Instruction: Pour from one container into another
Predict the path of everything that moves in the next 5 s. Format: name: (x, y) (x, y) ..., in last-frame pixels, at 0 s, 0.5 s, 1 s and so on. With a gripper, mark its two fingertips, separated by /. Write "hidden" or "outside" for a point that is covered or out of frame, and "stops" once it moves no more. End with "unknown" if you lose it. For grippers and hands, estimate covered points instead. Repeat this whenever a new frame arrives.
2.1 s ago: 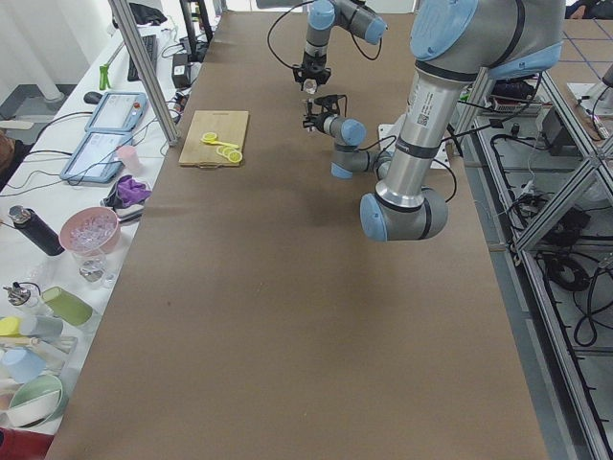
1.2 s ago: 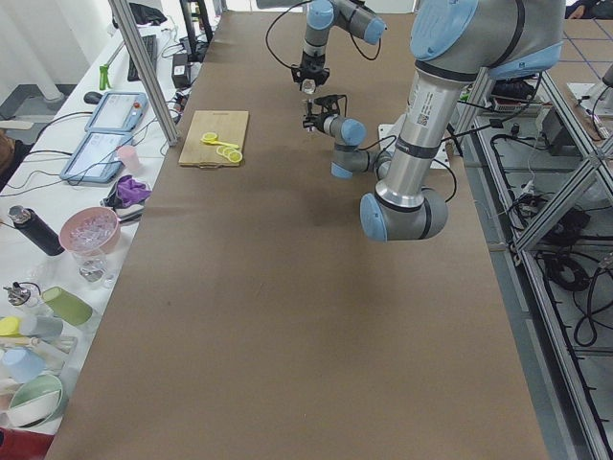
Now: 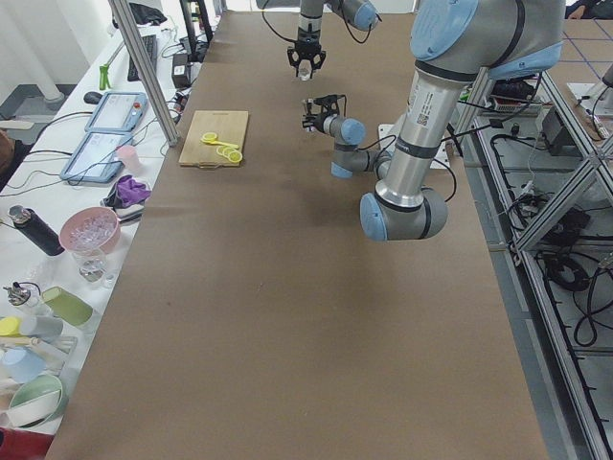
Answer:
small clear glass cup: (305, 73) (300, 62) (295, 52) (290, 44) (286, 42) (281, 40) (278, 41) (277, 46) (282, 56) (287, 65) (289, 67)
steel jigger: (308, 115) (307, 114) (306, 114) (305, 113) (303, 114) (300, 114) (293, 118) (285, 125) (279, 138) (274, 151) (277, 160)
robot's left gripper: (305, 117)/(309, 116) (303, 116)/(307, 115) (301, 115)/(305, 114) (301, 115)/(305, 114) (300, 115)/(304, 114) (297, 116)/(301, 114) (291, 118)/(295, 117) (278, 125)/(282, 124) (268, 138)/(272, 136) (267, 154)/(271, 152) (273, 172)/(278, 170)
robot's right gripper: (311, 80)/(299, 79) (304, 69)/(292, 67) (299, 59)/(288, 57) (296, 50)/(285, 48) (290, 46)/(280, 43) (286, 47)/(277, 44) (280, 48)/(271, 44) (280, 56)/(273, 52) (286, 68)/(279, 64) (289, 73)/(282, 70) (292, 76)/(284, 72)

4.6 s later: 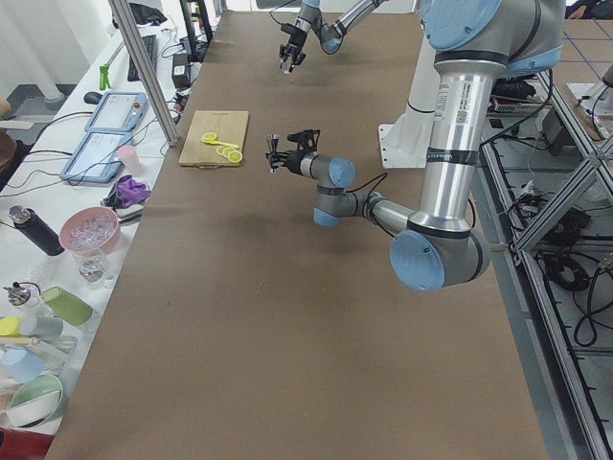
steel jigger: (273, 153) (277, 161) (281, 169) (283, 179) (283, 191) (284, 197) (281, 205) (278, 213) (277, 224) (278, 232) (277, 235)
robot's left gripper: (268, 156)/(272, 155) (274, 174)/(278, 172) (279, 175)/(283, 174) (273, 176)/(277, 174) (278, 196)/(281, 193) (280, 202)/(282, 198) (277, 206)/(279, 201) (273, 219)/(273, 214) (272, 231)/(272, 226) (272, 240)/(271, 235) (271, 242)/(270, 238)

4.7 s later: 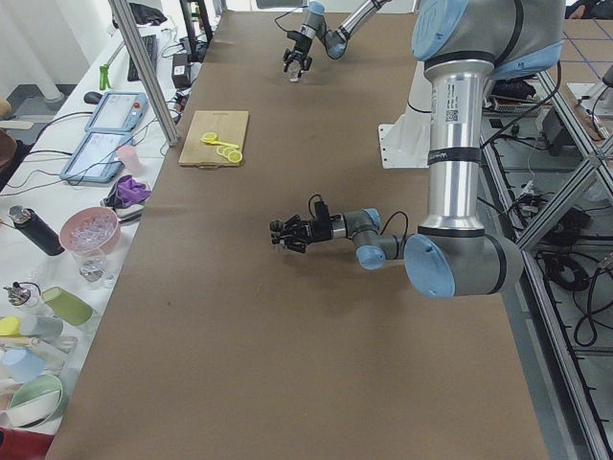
robot's left gripper: (272, 242)/(271, 237) (271, 242)/(270, 237) (271, 242)/(270, 238) (270, 242)/(270, 237) (270, 241)/(270, 236) (272, 245)/(270, 232) (276, 249)/(273, 228) (277, 245)/(275, 223) (283, 241)/(281, 220) (288, 241)/(286, 220) (293, 239)/(292, 217)
robot's right gripper: (298, 78)/(285, 73) (293, 65)/(279, 59) (284, 54)/(272, 46) (280, 52)/(270, 43) (277, 45)/(271, 34) (281, 36)/(283, 26) (290, 21)/(299, 15) (296, 17)/(304, 11) (301, 14)/(302, 6) (305, 12)/(306, 4) (306, 12)/(307, 4)

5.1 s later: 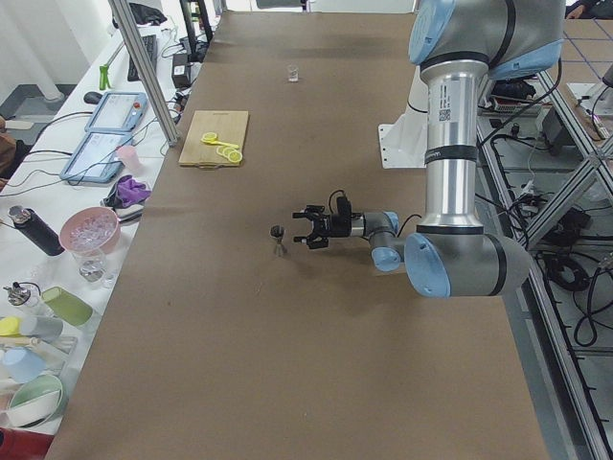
robot's left gripper: (294, 237)/(293, 215) (296, 218)/(295, 196) (288, 190)/(288, 170) (256, 145)/(262, 129) (243, 147)/(253, 133) (242, 179)/(252, 162) (239, 221)/(247, 201) (222, 292)/(234, 265) (261, 357)/(274, 324) (271, 360)/(283, 326) (263, 329)/(272, 294)

